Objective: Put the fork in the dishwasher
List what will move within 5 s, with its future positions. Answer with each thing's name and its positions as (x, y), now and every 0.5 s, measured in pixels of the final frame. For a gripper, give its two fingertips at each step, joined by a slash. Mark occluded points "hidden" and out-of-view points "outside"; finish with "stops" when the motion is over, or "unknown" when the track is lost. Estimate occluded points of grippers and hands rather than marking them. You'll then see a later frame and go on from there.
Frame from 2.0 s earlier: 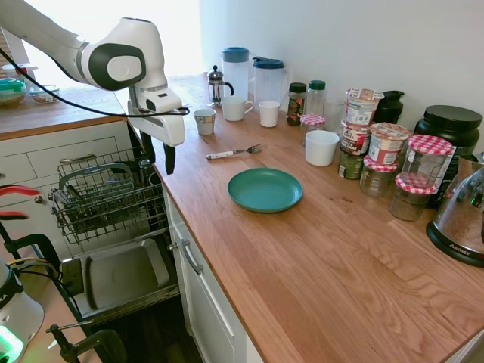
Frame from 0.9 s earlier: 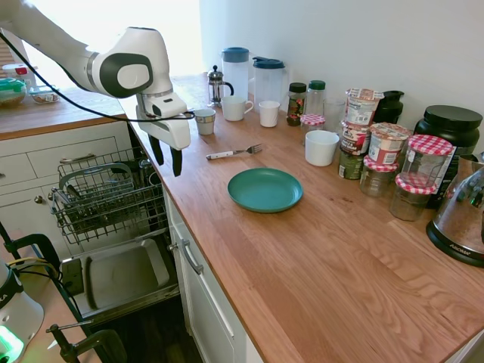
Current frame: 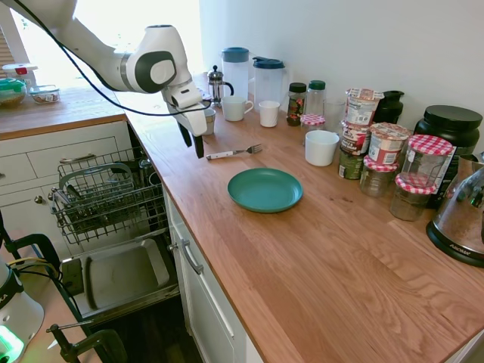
white-handled fork: (234, 153) (234, 153) (234, 153) (234, 153) (234, 153) (234, 153) (230, 152) (213, 147) (195, 143) (170, 140) (132, 136)
gripper: (203, 155)/(193, 145) (219, 158)/(212, 147) (227, 157)/(220, 146) (230, 161)/(223, 149) (229, 161)/(222, 149) (225, 161)/(218, 150) (219, 159)/(215, 152) (216, 155)/(215, 154) (195, 145)/(194, 144) (157, 135)/(156, 134) (121, 130)/(120, 130)

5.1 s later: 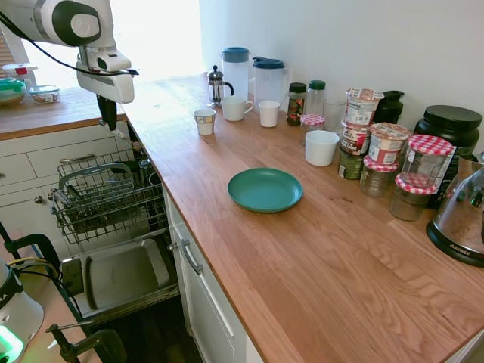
white-handled fork: (122, 135) (97, 142) (92, 148) (89, 153) (90, 162) (94, 167) (96, 171) (99, 178) (103, 185) (105, 187) (104, 190)
gripper: (114, 128)/(112, 127) (91, 130)/(89, 130) (94, 140)/(92, 140) (87, 141)/(85, 141) (85, 147)/(83, 147) (88, 154)/(87, 154) (91, 157)/(89, 157) (94, 164)/(93, 164) (98, 173)/(97, 173) (101, 174)/(100, 174) (104, 172)/(99, 172)

